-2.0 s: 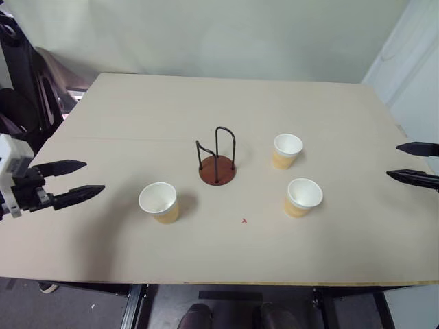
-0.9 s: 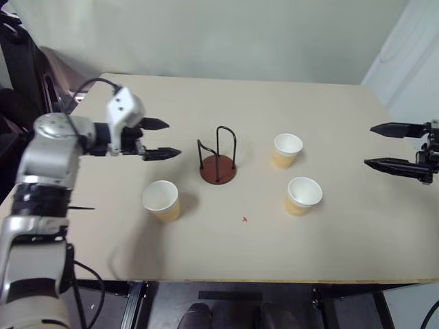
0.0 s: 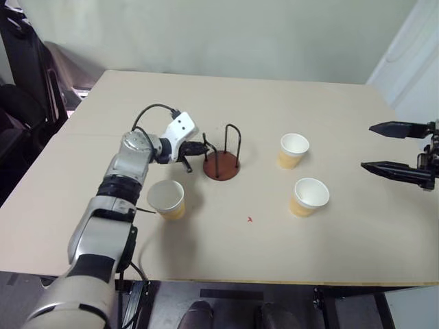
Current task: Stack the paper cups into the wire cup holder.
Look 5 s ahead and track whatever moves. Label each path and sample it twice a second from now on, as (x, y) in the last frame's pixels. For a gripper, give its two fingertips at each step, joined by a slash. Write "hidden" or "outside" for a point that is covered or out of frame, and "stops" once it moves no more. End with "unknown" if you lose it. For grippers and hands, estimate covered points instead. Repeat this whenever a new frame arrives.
wire cup holder with wooden base: (222, 158) (225, 153) (252, 186) (256, 207) (259, 214) (259, 215) (257, 215) (255, 215) (253, 215) stops
tan and white paper cup: (309, 197) (312, 198) (316, 198) (316, 198) (314, 198) (314, 198) (312, 198) (311, 197) (309, 197) (306, 178) (296, 145)
left gripper: (207, 147)/(209, 149) (211, 142)/(213, 145) (239, 167)/(240, 171) (244, 187)/(245, 191) (245, 198)/(246, 202) (247, 182)/(249, 205) (208, 156)/(214, 188) (172, 171)/(179, 210) (162, 176)/(171, 213) stops
right gripper: (368, 129)/(361, 164) (370, 130)/(361, 164) (378, 125)/(369, 161) (371, 146)/(365, 180) (365, 159)/(361, 194) (360, 162)/(356, 197) (340, 172)/(339, 207) (314, 191)/(319, 227) (308, 198)/(309, 222) (310, 183)/(303, 194) (309, 149)/(299, 165)

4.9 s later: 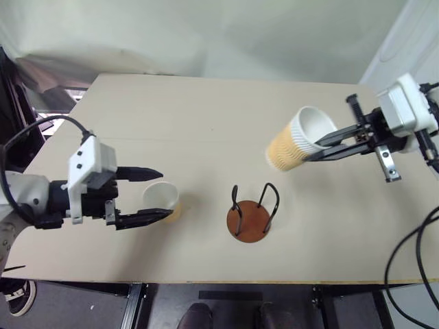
wire cup holder with wooden base: (250, 215) (250, 215) (250, 215) (250, 215) (252, 215) (251, 215) (252, 215) (252, 216) (241, 216) stops
tan and white paper cup: (300, 139) (280, 169) (254, 212) (252, 208) (255, 209) (254, 209) (255, 209) (254, 210) (244, 208) stops
tan and white paper cup: hidden hidden (288, 151) (288, 151) (291, 150) (290, 151) (292, 147) (287, 114) (268, 167) (257, 181) (246, 196)
tan and white paper cup: (162, 202) (162, 202) (161, 202) (160, 201) (163, 200) (162, 200) (164, 200) (162, 200) (152, 204) stops
left gripper: (164, 175)/(174, 211) (165, 179)/(175, 215) (167, 181)/(178, 217) (165, 179)/(177, 215) (160, 182)/(174, 218) (160, 182)/(174, 218) (158, 183)/(173, 220) (163, 178)/(174, 219) (147, 178)/(155, 228) (140, 182)/(150, 230) (140, 180)/(151, 228)
right gripper: (314, 143)/(303, 160) (289, 170)/(287, 185) (261, 192)/(274, 212) (268, 121)/(273, 156) (280, 135)/(284, 165) (284, 144)/(288, 171) (288, 150)/(287, 161) (305, 113)/(288, 136) (285, 164)/(274, 188) (269, 180)/(265, 199) (253, 194)/(265, 209)

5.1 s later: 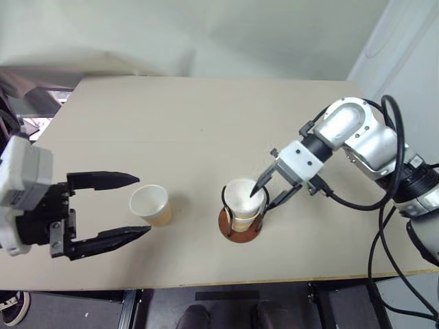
tan and white paper cup: (152, 205) (155, 204) (151, 205) (156, 204) (185, 168) (209, 167) (223, 174) (237, 180) (239, 181) (245, 188) (244, 191)
left gripper: (140, 180)/(152, 228) (139, 187)/(152, 224) (150, 195)/(156, 230) (167, 210)/(171, 217) (182, 171)/(198, 182) (201, 169)/(219, 183) (218, 176)/(233, 190) (235, 182)/(246, 197) (245, 171)/(247, 208) (260, 171)/(256, 215) (184, 160)/(187, 198)
right gripper: (250, 197)/(265, 210) (274, 157)/(290, 195) (286, 164)/(305, 209) (282, 162)/(296, 205) (287, 160)/(300, 203) (290, 160)/(301, 203) (291, 161)/(301, 204) (292, 162)/(300, 206) (292, 164)/(300, 206) (293, 162)/(299, 203) (306, 167)/(311, 205)

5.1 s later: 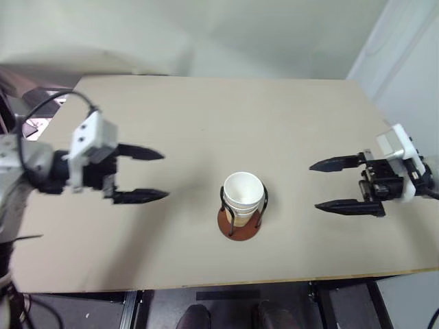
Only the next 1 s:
left gripper: (165, 157)/(169, 194) (104, 175)/(116, 209) (110, 181)/(122, 214)
right gripper: (309, 169)/(314, 206) (340, 166)/(345, 199) (344, 162)/(349, 193)

